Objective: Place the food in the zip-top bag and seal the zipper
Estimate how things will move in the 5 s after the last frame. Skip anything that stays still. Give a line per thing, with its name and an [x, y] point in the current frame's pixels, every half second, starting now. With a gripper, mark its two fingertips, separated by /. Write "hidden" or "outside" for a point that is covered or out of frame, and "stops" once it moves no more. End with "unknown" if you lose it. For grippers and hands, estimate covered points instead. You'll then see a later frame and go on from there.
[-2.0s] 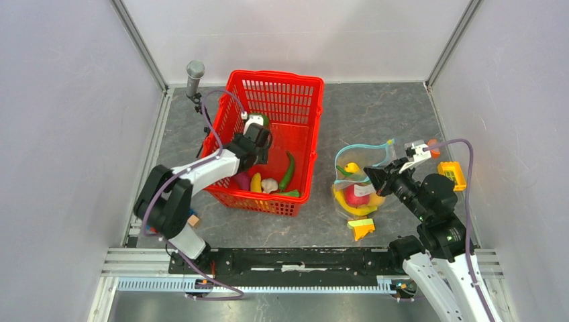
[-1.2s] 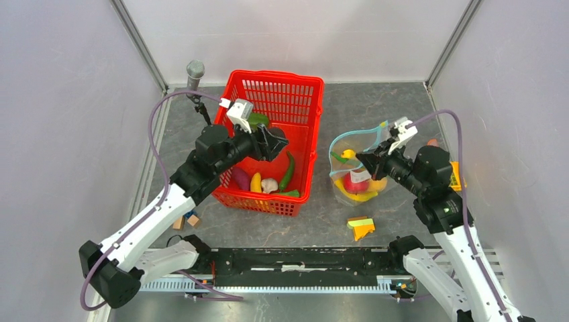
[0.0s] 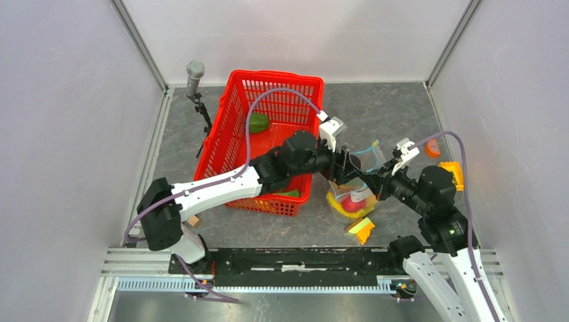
dark round fruit: [352, 164] [350, 168] [344, 177] [344, 177] [345, 177] [348, 175] [355, 170] [358, 176] hidden hidden hidden
red apple: [354, 203] [355, 202] [352, 202] [354, 201] [355, 200] [353, 202] [344, 209] [353, 207] [354, 198] stops
robot's left gripper: [348, 161]/[361, 172] [347, 159]/[362, 172] [341, 153]/[359, 167] [331, 159]/[348, 178] [334, 166]/[345, 179] [338, 165]/[347, 177] [351, 166]/[359, 178] [338, 158]/[353, 179] [290, 137]/[315, 151] [239, 152]/[265, 152] [241, 174]/[262, 175]
robot's right gripper: [360, 174]/[360, 174] [361, 174]/[361, 174] [359, 172]/[359, 172] [358, 172]/[358, 172] [358, 172]/[358, 172] [355, 175]/[355, 175] [354, 178]/[354, 178] [364, 169]/[364, 169] stops

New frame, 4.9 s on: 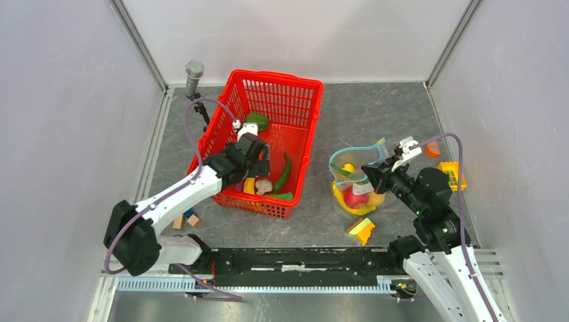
white garlic bulb: [263, 186] [264, 187] [266, 182] [266, 173] [268, 175] [270, 173] [270, 174] [271, 176] [272, 179] [274, 177] [290, 155]
small yellow banana: [249, 183] [249, 184] [254, 187] [256, 187] [259, 187] [263, 189] [258, 187] [255, 181] [250, 181] stops
robot's left gripper: [240, 167]/[264, 167] [241, 181]/[261, 183] [250, 188]/[261, 189] [249, 173]/[260, 174] [254, 181]/[266, 183] [255, 177]/[264, 177] [251, 174]/[266, 175] [255, 163]/[272, 165] [267, 170]/[277, 172] [272, 170]/[273, 170] [283, 148]/[284, 149]

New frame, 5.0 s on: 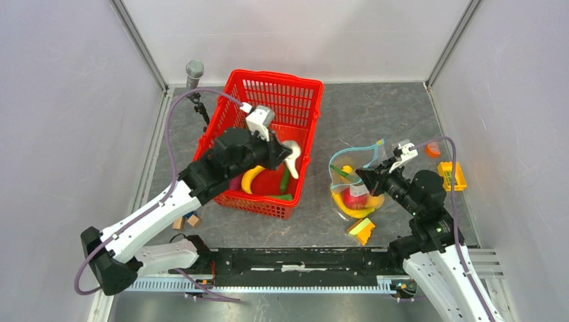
clear zip-top bag with blue zipper: [357, 181] [345, 184] [354, 184] stops
white garlic bulb: [291, 155] [343, 166] [350, 172] [352, 181] stops
large yellow banana: [350, 207] [334, 212] [348, 213] [341, 218] stops
red apple: [355, 198] [342, 205] [353, 206] [348, 211] [351, 207] stops
orange fruit: [374, 201] [360, 204] [372, 205] stops
small yellow lemon: [347, 170] [334, 176] hidden [334, 188] [341, 179] stops
slender green vegetable: [342, 173] [333, 181] hidden hidden [340, 179] stops
robot's left gripper: [290, 150]/[291, 150] [343, 159]/[344, 160] [351, 164]/[355, 168] [342, 159]/[357, 174] [309, 147]/[332, 165] [253, 147]/[280, 153] [228, 158]/[254, 159] [221, 171]/[245, 170] [224, 171]/[246, 169] [233, 174]/[243, 173] [234, 171]/[245, 170]

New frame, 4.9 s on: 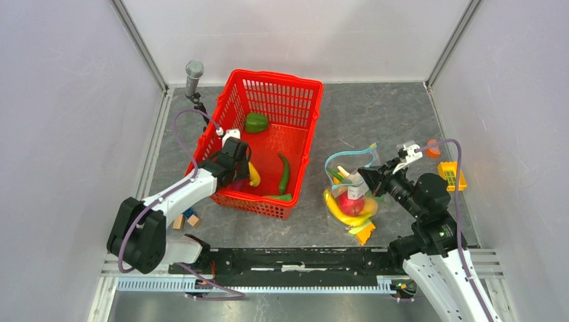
clear zip-top bag with blue zipper: [351, 188] [351, 188] [349, 188] [346, 187] [347, 187] [355, 185] [361, 179] [361, 179] [357, 178] [352, 183] [343, 190]
purple sweet potato: [238, 179] [244, 174] [269, 156] [314, 158] [337, 165] [356, 172] [357, 168] [359, 170] [354, 169] [339, 172] hidden
small yellow banana: [253, 173] [247, 181] [245, 180] [245, 176] [243, 170] [243, 166] [243, 166] [243, 166] [243, 166] [243, 166] hidden
large yellow banana: [343, 214] [343, 214] [341, 215] [340, 217] [341, 217] [347, 217] [361, 210] [360, 209] [356, 210] [354, 214] [345, 221]
red apple: [350, 205] [350, 205] [349, 205] [349, 208] [351, 209] [357, 208] [363, 200] [361, 199] [357, 199] [358, 201] [353, 210]
orange fruit: [369, 205] [369, 205] [367, 205] [366, 205] [367, 205] [375, 205] hidden hidden [371, 190] [368, 190] [357, 198]
small yellow lemon: [340, 177] [340, 177] [335, 181] [332, 186] [332, 190] hidden hidden hidden hidden hidden [331, 206]
slender green vegetable: [337, 176] [337, 176] [334, 180] [330, 185] [331, 187] hidden hidden hidden hidden hidden hidden
robot's left gripper: [233, 172]/[244, 170] [240, 161]/[250, 159] [263, 145]/[272, 146] [331, 145]/[340, 151] [344, 154]/[353, 160] [339, 158]/[359, 174] [339, 171]/[354, 192] [350, 186]/[358, 199] [349, 188]/[349, 188] [339, 193]/[339, 193] [342, 194]/[342, 194]
robot's right gripper: [359, 168]/[359, 168] [358, 168]/[358, 168] [354, 171]/[354, 171] [351, 174]/[352, 173] [354, 173]/[354, 173] [363, 166]/[363, 166] [369, 163]/[369, 163] [368, 162]/[368, 162] [367, 164]/[370, 163] [372, 146]/[389, 141] [377, 137]/[399, 131]

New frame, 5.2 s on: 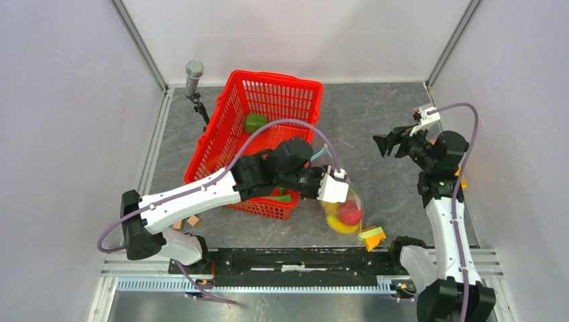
clear zip-top bag with blue zipper: [340, 193] [332, 209] [331, 212] [331, 212] [331, 214] [332, 209] [334, 202] [339, 195] [347, 186] [350, 182] [349, 181]
dark round fruit: hidden [334, 195] [330, 197] [330, 198] [331, 199] [338, 195] [348, 188] [352, 185] hidden hidden hidden
purple sweet potato: hidden [318, 195] [316, 200] [315, 201] [315, 203] [320, 203] [328, 203] [335, 197] [342, 185] stops
large yellow banana: [340, 224] [331, 242] [331, 245] [331, 245] [331, 245] hidden hidden hidden hidden hidden hidden
red apple: [350, 213] [341, 232] [338, 236] [337, 236] [337, 236] [340, 231] [344, 223] [350, 213] [359, 199] [362, 195] [361, 195]
orange fruit: [353, 202] [351, 216] [349, 219] [349, 219] [349, 220] [352, 215] [356, 209] [362, 201] [373, 189] stops
small yellow lemon: [331, 206] [325, 220] [322, 220] [321, 220] [321, 221] [320, 214] [320, 204] [319, 199] hidden hidden hidden
slender green vegetable: hidden [334, 214] [329, 215] [329, 216] [330, 217] [334, 215] [339, 213] [344, 206] [349, 194] stops
robot's left gripper: [337, 191]/[337, 191] [314, 224]/[314, 224] [306, 230]/[306, 230] [305, 230]/[305, 230] [305, 230]/[305, 230] [307, 216]/[301, 239] [314, 176]/[315, 211] [322, 161]/[331, 193] [364, 154]/[369, 174] [374, 154]/[376, 163] [362, 152]/[368, 173]
robot's right gripper: [374, 136]/[393, 128] [346, 164]/[355, 147] [330, 182]/[332, 163] [324, 177]/[322, 158] [319, 182]/[318, 180] [331, 178]/[331, 178] [341, 172]/[341, 172] [353, 158]/[353, 158] [365, 153]/[365, 153] stops

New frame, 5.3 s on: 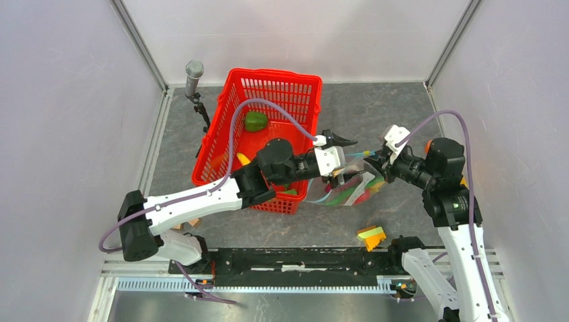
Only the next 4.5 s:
clear zip-top bag with blue zipper: [349, 181] [347, 183] [348, 184] [350, 185] [352, 187] [353, 190] [348, 193] stops
purple sweet potato: [343, 181] [345, 182] [345, 184] [345, 185] [347, 187] [347, 191] [343, 194] [339, 195] stops
red apple: [361, 196] [360, 198] [361, 200] [363, 203] [366, 205] [367, 210] [358, 212] [349, 214] [349, 210] [345, 214]
orange fruit: [376, 186] [376, 188] [377, 190] [380, 192] [385, 196] [388, 202] [378, 204] [369, 205] [366, 202] [362, 208]
small yellow lemon: hidden [331, 182] hidden hidden hidden hidden hidden [329, 186] [323, 186] [321, 190]
slender green vegetable: [350, 191] [349, 195] [349, 196] [352, 198] [354, 199] [356, 203] [350, 206] [345, 208] [344, 204] [340, 209]
robot's left gripper: [358, 143]/[365, 169] [369, 155]/[370, 155] [367, 157]/[367, 157] [361, 157]/[361, 157] [356, 158]/[356, 158] [362, 157]/[362, 157] [360, 168]/[360, 168] [358, 168]/[358, 168] [348, 169]/[348, 169] [347, 174]/[347, 174]
robot's right gripper: [364, 156]/[364, 156] [363, 158]/[363, 158] [365, 156]/[365, 156] [364, 158]/[364, 158] [365, 160]/[365, 160] [366, 165]/[366, 165] [361, 170]/[364, 163] [361, 165]/[361, 165] [374, 153]/[374, 153] [373, 151]/[386, 139]

